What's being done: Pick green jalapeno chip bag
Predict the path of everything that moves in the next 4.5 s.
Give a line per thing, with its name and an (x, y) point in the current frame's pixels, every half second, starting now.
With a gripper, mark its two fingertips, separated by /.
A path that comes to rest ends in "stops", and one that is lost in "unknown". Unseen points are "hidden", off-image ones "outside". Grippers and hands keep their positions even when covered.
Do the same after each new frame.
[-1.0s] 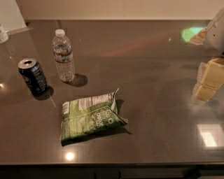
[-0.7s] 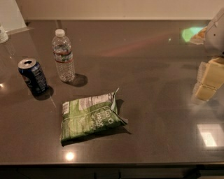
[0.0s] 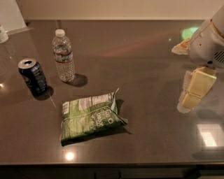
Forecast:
green jalapeno chip bag: (91, 116) (91, 116) (91, 116) (91, 116) (91, 116) (90, 117) (87, 118) (86, 115) (89, 108) (96, 100)
robot gripper with yellow fingers: (173, 51)/(182, 110) (151, 60)/(162, 118) (133, 67)/(142, 121) (123, 75)/(131, 126) (114, 82)/(123, 132) (109, 86)/(118, 137) (106, 91)/(112, 131) (105, 96)/(108, 118) (110, 97)/(111, 101) (114, 83)/(116, 87)

